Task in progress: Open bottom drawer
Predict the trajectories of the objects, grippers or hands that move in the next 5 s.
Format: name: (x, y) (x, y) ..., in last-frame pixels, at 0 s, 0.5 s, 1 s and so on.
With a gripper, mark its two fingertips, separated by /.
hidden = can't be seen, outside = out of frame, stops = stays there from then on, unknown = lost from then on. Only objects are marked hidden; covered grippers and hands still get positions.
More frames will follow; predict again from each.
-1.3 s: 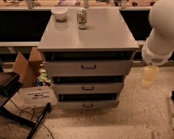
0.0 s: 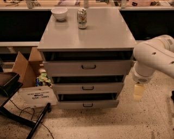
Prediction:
robot gripper with yellow fingers: (136, 101)/(135, 71) (130, 110)/(128, 83) (124, 114)/(122, 89) (119, 118)/(117, 93) (113, 122)/(112, 98) (109, 124)/(107, 101) (107, 120)/(105, 100) (105, 119)/(104, 99) (104, 117)/(103, 99) (102, 114)/(102, 98) (102, 110)/(102, 100)

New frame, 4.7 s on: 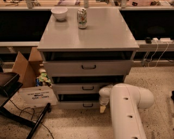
gray drawer with black handle: (88, 101) (88, 102) (88, 105) (88, 104) (88, 104) (88, 104) (88, 104) (88, 105) (88, 110) (89, 111) (89, 112)
robot gripper with yellow fingers: (102, 113)/(101, 98) (102, 108)/(102, 102) (103, 111)/(103, 106) (103, 110)/(103, 106) (103, 110)/(103, 106) (103, 115)/(102, 101) (105, 119)/(104, 103) (107, 122)/(106, 109) (110, 122)/(109, 118) (111, 125)/(110, 120) (112, 126)/(111, 121)

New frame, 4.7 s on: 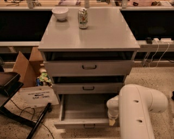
gray drawer with black handle: (89, 111) (89, 112) (89, 112) (89, 112) (89, 112) (88, 113) (89, 114) (89, 115) (89, 116) stops
robot gripper with yellow fingers: (111, 125)/(111, 120) (112, 126)/(112, 121) (112, 127)/(112, 122) (112, 127)/(112, 122) (113, 127)/(112, 122) (113, 128)/(113, 124) (114, 130)/(114, 126) (115, 131)/(114, 127) (115, 131)/(115, 128) (115, 133)/(115, 128) (116, 135)/(114, 127)

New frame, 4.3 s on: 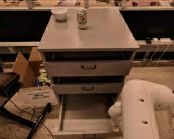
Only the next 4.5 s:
gray drawer with black handle: (89, 116) (89, 116) (89, 116) (89, 116) (89, 116) (89, 119) (89, 123) stops
robot gripper with yellow fingers: (115, 132)/(115, 129) (116, 134)/(115, 127) (116, 137)/(114, 125) (117, 138)/(115, 125) (118, 138)/(116, 130) (118, 138)/(117, 136) (119, 138)/(118, 138) (119, 138)/(118, 138) (119, 138)/(118, 136) (120, 138)/(118, 132)

